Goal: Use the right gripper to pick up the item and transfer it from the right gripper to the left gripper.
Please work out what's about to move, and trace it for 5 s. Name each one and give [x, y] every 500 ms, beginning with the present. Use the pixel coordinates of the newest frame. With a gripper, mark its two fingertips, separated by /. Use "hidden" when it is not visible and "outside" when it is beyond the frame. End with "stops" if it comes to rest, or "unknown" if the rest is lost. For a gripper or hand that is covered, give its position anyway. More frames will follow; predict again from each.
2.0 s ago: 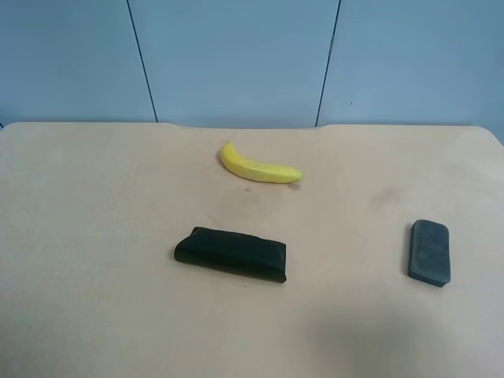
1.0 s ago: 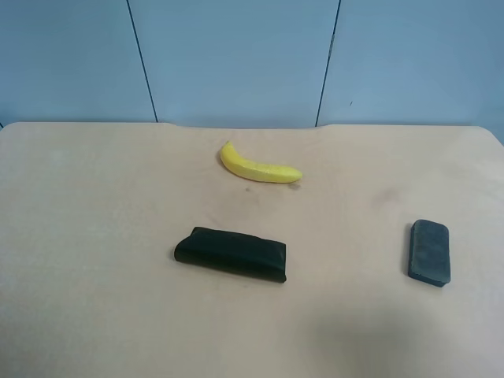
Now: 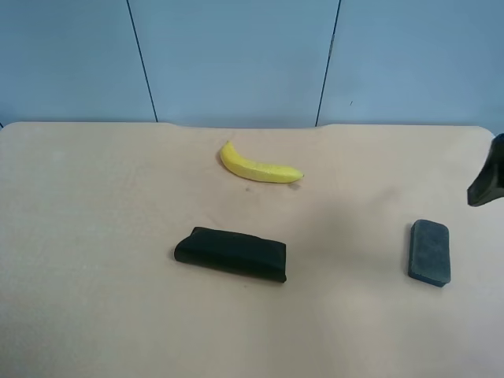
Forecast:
dark gray felt board eraser: [429, 253] [429, 253] [429, 253] [429, 253] [429, 253] [429, 253] [423, 222] [377, 174] [301, 164] [234, 168] [167, 165]
left gripper: outside outside outside outside outside outside outside outside outside [11, 179]/[1, 227] [80, 149]/[29, 199]
right gripper: [471, 205]/[502, 224] [419, 223]/[500, 242] [402, 240]/[476, 258] [396, 256]/[466, 272] [395, 265]/[460, 278] [405, 266]/[453, 275] [407, 239]/[448, 242] [370, 196]/[404, 189] [303, 190]/[325, 175] [241, 200]/[259, 177] [183, 207]/[200, 178]

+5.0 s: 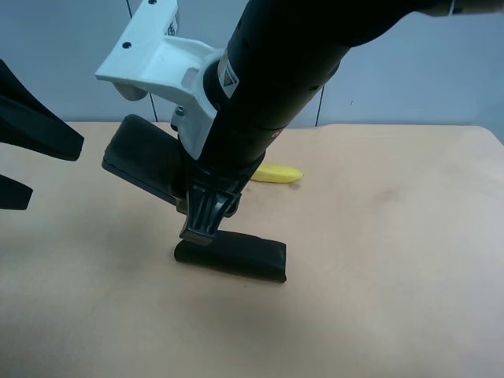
dark gray felt board eraser: [167, 165] [127, 161] [86, 157] [70, 157] stops
left gripper: [80, 149]/[29, 199] [90, 124]/[49, 186] [86, 127]/[52, 184] [77, 141]/[59, 166] [75, 145]/[61, 160] stops
right gripper: [183, 207]/[200, 178] [148, 207]/[164, 175] [112, 203]/[128, 170] [96, 204]/[113, 170] [87, 224]/[124, 160] [169, 207]/[209, 134] [310, 235]/[352, 126] [428, 353]/[453, 246] [488, 376]/[499, 372] outside outside

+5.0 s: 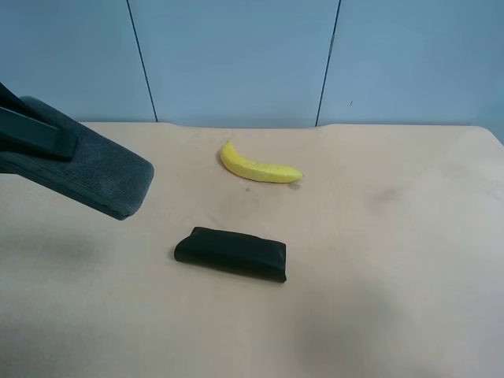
dark gray felt board eraser: [70, 158] [70, 156] [73, 141] [96, 96] [99, 146] [74, 180] [58, 200] [51, 215] stops
left gripper: [75, 147]/[61, 161] [75, 146]/[60, 160] [77, 132]/[63, 145] [100, 90]/[88, 103] [109, 136]/[89, 149] [91, 161]/[54, 179] [78, 164]/[29, 185] [50, 98]/[0, 122] outside outside outside

